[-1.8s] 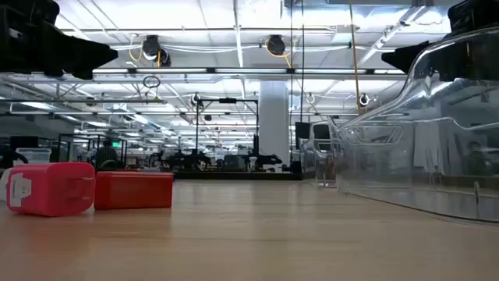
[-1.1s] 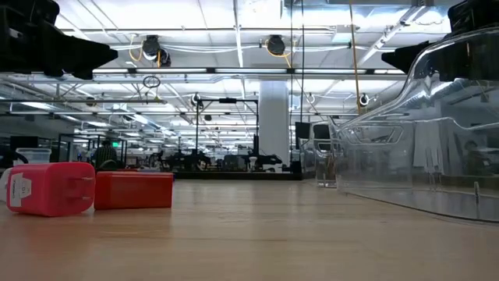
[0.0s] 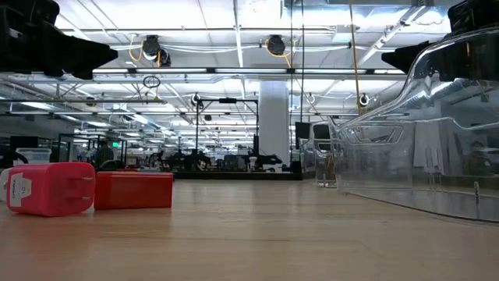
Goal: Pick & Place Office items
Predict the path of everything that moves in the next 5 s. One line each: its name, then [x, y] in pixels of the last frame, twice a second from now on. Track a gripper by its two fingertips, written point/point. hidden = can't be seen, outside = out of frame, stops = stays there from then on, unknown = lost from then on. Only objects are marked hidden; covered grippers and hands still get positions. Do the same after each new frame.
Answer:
blue charger: [158, 176] [158, 176] [158, 176] [158, 176] [158, 176] [158, 176] [158, 176] [158, 176] [166, 177] stops
robot's left gripper: [117, 53]/[109, 49] [117, 53]/[109, 49] [117, 53]/[109, 49] [115, 48]/[107, 42] [118, 42]/[111, 29] [122, 68]/[124, 58] [118, 121]/[131, 110] [109, 155]/[132, 150] [129, 170]/[150, 172] [112, 167]/[132, 170] [102, 161]/[122, 166]

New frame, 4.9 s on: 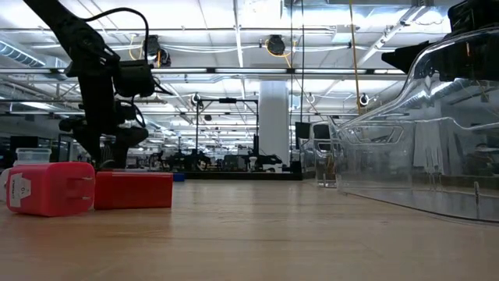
robot's left gripper: [101, 161]/[122, 166] [104, 160]/[121, 168] [105, 168]/[122, 176] [98, 172]/[117, 178] [98, 179]/[118, 184] [102, 178]/[125, 181] [115, 173]/[138, 174] [90, 175]/[115, 180] [105, 173]/[130, 176] [107, 174]/[132, 178] [109, 179]/[134, 184]

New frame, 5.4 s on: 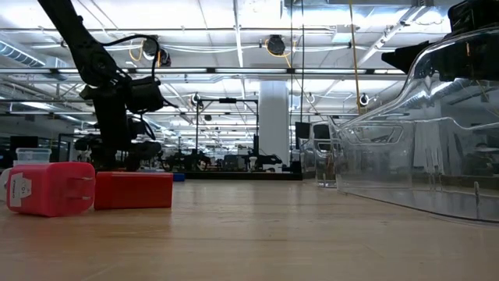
red USB wall charger: [117, 178] [126, 165] [161, 107] [189, 63] [209, 44] [222, 39] [234, 33] [255, 64] [280, 118] [306, 173] [316, 194]
robot's left gripper: [114, 181]/[130, 184] [128, 162]/[142, 163] [163, 113]/[170, 104] [195, 69]/[194, 46] [224, 65]/[219, 34] [226, 67]/[220, 34] [231, 60]/[228, 24] [273, 56]/[267, 13] [288, 47]/[280, 2] [256, 46]/[253, 37] [262, 114]/[259, 107]
robot's right gripper: [397, 65]/[385, 68] [397, 65]/[385, 68] [397, 65]/[385, 68] [397, 65]/[385, 68] [401, 59]/[387, 67] [415, 21]/[395, 41] [379, 41]/[367, 55] [315, 35]/[304, 45] [298, 34]/[286, 40] [323, 41]/[310, 52] [320, 30]/[308, 42]

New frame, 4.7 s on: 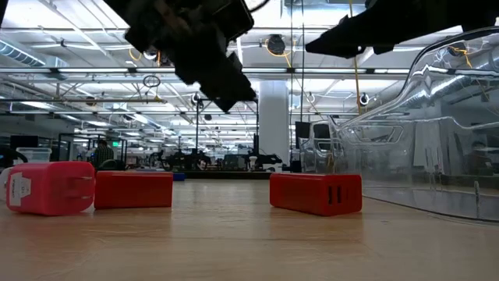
red USB wall charger: [316, 194] [316, 194] [316, 194] [316, 194] [288, 188] [218, 183] [210, 182] [214, 178] [225, 176] [222, 166] [235, 76]
robot's left gripper: [254, 100]/[251, 96] [263, 117]/[260, 110] [282, 134]/[259, 128] [321, 163]/[304, 159] [285, 170]/[276, 178] [237, 153]/[225, 164] [212, 171]/[196, 174] [207, 178]/[190, 181] [220, 174]/[212, 176] [219, 159]/[213, 161] [228, 80]/[226, 79]
robot's right gripper: [322, 37]/[309, 47] outside/[313, 12] outside outside outside outside outside outside outside outside/[330, 10] [277, 34]/[280, 51]

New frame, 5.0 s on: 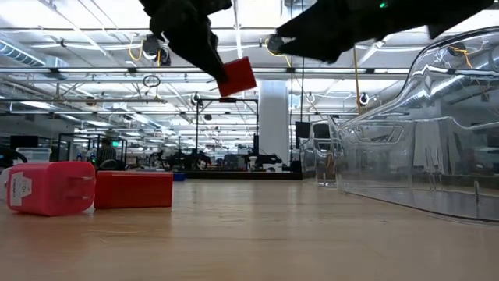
red USB wall charger: [235, 76] [244, 62] [245, 62] [264, 48] [306, 56] [331, 96] [347, 127] [351, 137] [352, 138] [360, 161] [368, 177]
robot's left gripper: [228, 80]/[226, 79] [237, 68]/[234, 66] [239, 67]/[237, 63] [222, 29]/[211, 10] [201, 45]/[193, 28] [190, 85]/[189, 73] [185, 95]/[185, 83] stops
robot's right gripper: [277, 34]/[280, 51] [245, 56]/[251, 70] [246, 58]/[248, 64] [262, 45]/[262, 52] [313, 53]/[315, 58] [332, 94]/[336, 97] [347, 125]/[353, 127] [349, 133]/[355, 135] [349, 134]/[356, 136] [348, 134]/[357, 136] [342, 127]/[354, 131]

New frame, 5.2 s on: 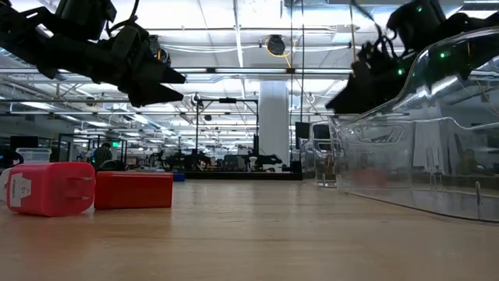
small purple charger: hidden hidden hidden hidden hidden hidden [111, 151] [172, 106] [208, 90] [223, 82] [235, 74]
robot's left gripper: [185, 96]/[186, 80] [158, 128]/[149, 104] [83, 160]/[65, 151] [71, 190]/[48, 198] [69, 192]/[49, 198] [74, 191]/[64, 193] [96, 175]/[88, 176] [181, 107]/[178, 105] [208, 101]/[209, 101] [245, 91]/[244, 88] [252, 78]/[252, 74]
robot's right gripper: [326, 103]/[335, 109] [324, 23]/[319, 37] [325, 28]/[319, 43] [324, 27]/[319, 42] [324, 29]/[319, 43] [324, 29]/[319, 43] [322, 37]/[319, 49] [295, 42]/[293, 53] [274, 64]/[274, 72] [254, 66]/[257, 74] [255, 63]/[256, 75]

